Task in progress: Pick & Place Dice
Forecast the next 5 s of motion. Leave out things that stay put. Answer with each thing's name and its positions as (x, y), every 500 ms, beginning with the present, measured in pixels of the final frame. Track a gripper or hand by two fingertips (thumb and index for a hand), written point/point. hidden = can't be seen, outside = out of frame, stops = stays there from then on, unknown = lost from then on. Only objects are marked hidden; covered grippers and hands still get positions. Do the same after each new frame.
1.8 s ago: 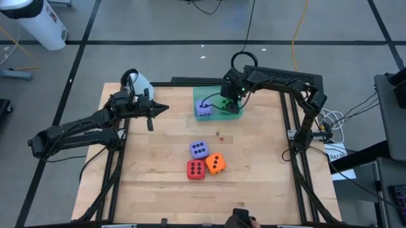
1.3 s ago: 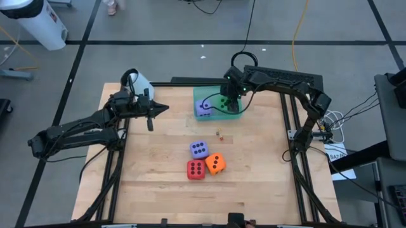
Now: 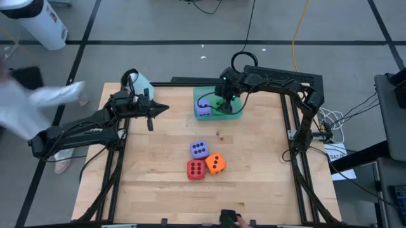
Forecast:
green die: (223, 103) (223, 103) (222, 102) (222, 102) (222, 101) (221, 101) (220, 100) (218, 93) (212, 92) (206, 91) (202, 97)
operator's hand: (237, 225)/(237, 216) (240, 226)/(241, 211) (241, 227)/(241, 212) (242, 226)/(243, 211) (243, 224)/(243, 207) (243, 225)/(241, 210) (242, 226)/(241, 212) (241, 222)/(240, 205) (234, 218)/(231, 202) (226, 215)/(221, 199) (221, 218)/(216, 203)
robot's left gripper: (169, 107)/(169, 107) (169, 107)/(169, 107) (169, 107)/(169, 108) (169, 107)/(169, 108) (169, 107)/(169, 108) (169, 107)/(169, 108) (169, 107)/(169, 108) (169, 107)/(169, 108) (168, 103)/(168, 104) (169, 104)/(169, 105) (182, 101)/(182, 101)
robot's right gripper: (217, 108)/(218, 96) (214, 101)/(215, 87) (218, 102)/(220, 88) (223, 104)/(222, 90) (223, 105)/(222, 92) (224, 109)/(223, 96) (222, 109)/(221, 96) (220, 97)/(220, 84) (212, 95)/(212, 82) (208, 100)/(208, 88) (205, 104)/(204, 92)

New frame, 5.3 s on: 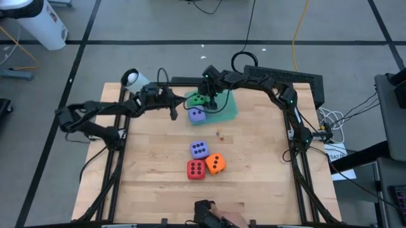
green translucent tray: (211, 106) (210, 104) (210, 105) (211, 105) (210, 105) (210, 105) (212, 106) (217, 108) stops
green die: (197, 99) (196, 93) (201, 87) (205, 86) (206, 92) (207, 98) (207, 98) (204, 101) stops
operator's hand: (216, 219)/(212, 203) (216, 220)/(212, 203) (212, 219)/(207, 203) (214, 220)/(210, 206) (227, 223)/(224, 212) (238, 226)/(237, 216) (240, 227)/(239, 218) outside outside (227, 227)/(229, 222) outside
robot's left gripper: (186, 99)/(186, 100) (190, 98)/(190, 99) (187, 100)/(187, 100) (187, 100)/(187, 101) (179, 107)/(179, 107) (181, 104)/(181, 104) (189, 104)/(189, 104) (191, 104)/(191, 104) (191, 104)/(191, 104) (190, 108)/(190, 108) (194, 112)/(194, 112)
robot's right gripper: (202, 105)/(200, 92) (200, 101)/(200, 87) (199, 102)/(198, 88) (193, 96)/(194, 82) (214, 95)/(215, 87) (218, 91)/(218, 91) (213, 93)/(213, 93) (208, 95)/(208, 95) (209, 94)/(209, 94) (214, 92)/(214, 92) (211, 101)/(211, 101)

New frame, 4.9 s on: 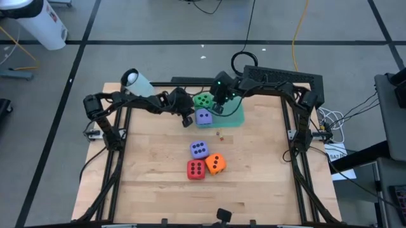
robot's left gripper: (194, 112)/(194, 112) (194, 111)/(194, 111) (191, 108)/(191, 108) (186, 116)/(186, 116) (170, 118)/(170, 118) (169, 120)/(169, 120) (168, 115)/(168, 115) stops
robot's right gripper: (212, 100)/(212, 100) (210, 103)/(210, 103) (211, 96)/(211, 96) (210, 106)/(210, 106) (228, 121)/(228, 121) (229, 122)/(229, 122) (228, 121)/(228, 119) (223, 144)/(222, 131) (218, 164)/(215, 147) (220, 171)/(215, 154) (219, 171)/(213, 154)

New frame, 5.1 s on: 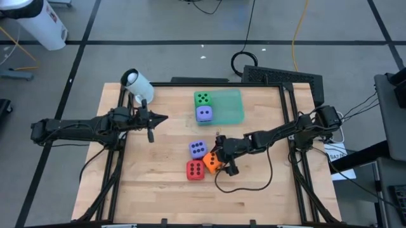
orange die: (213, 162) (216, 168) (216, 168) (216, 166) (214, 163) (214, 161) (215, 151) (220, 110) (221, 97) (219, 97) (215, 97)
operator's hand: outside outside outside outside outside outside outside outside outside (243, 227)/(243, 214) (239, 226)/(236, 210)
robot's right gripper: (218, 171)/(212, 155) (227, 177)/(220, 162) (225, 173)/(219, 157) (221, 174)/(216, 157) (219, 173)/(216, 156) (219, 174)/(214, 157) (218, 161)/(215, 144) (221, 116)/(225, 100) (219, 104)/(221, 89) (218, 104)/(219, 89) (214, 104)/(215, 90)

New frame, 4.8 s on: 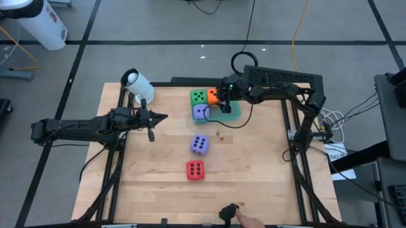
operator's hand: (240, 225)/(237, 209) (237, 226)/(234, 212) (238, 227)/(236, 214) (245, 225)/(246, 211) (248, 222)/(250, 205) (247, 222)/(249, 205) (251, 226)/(254, 220) outside outside outside outside
robot's right gripper: (215, 103)/(216, 88) (213, 106)/(213, 91) (213, 101)/(214, 85) (216, 98)/(218, 83) (222, 91)/(227, 77) (218, 92)/(223, 78) (225, 95)/(229, 81) (234, 120)/(233, 105) (234, 122)/(233, 109) (233, 119)/(233, 114) (230, 119)/(230, 119)

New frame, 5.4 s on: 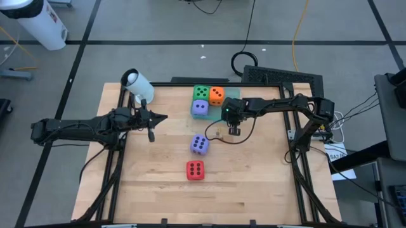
robot's left gripper: (167, 116)/(168, 117) (167, 116)/(168, 117) (167, 117)/(168, 117) (167, 117)/(167, 117) (173, 126)/(173, 126) (181, 120)/(181, 121) (179, 120)/(179, 120) (179, 126)/(179, 126) stops
robot's right gripper: (228, 120)/(228, 120) (227, 123)/(228, 118) (222, 115)/(223, 107) (219, 115)/(220, 109) (222, 117)/(223, 115) (221, 120)/(221, 120) (208, 131)/(209, 119) (204, 146)/(198, 131) (206, 149)/(195, 136) (204, 146)/(193, 135) (205, 151)/(195, 139)

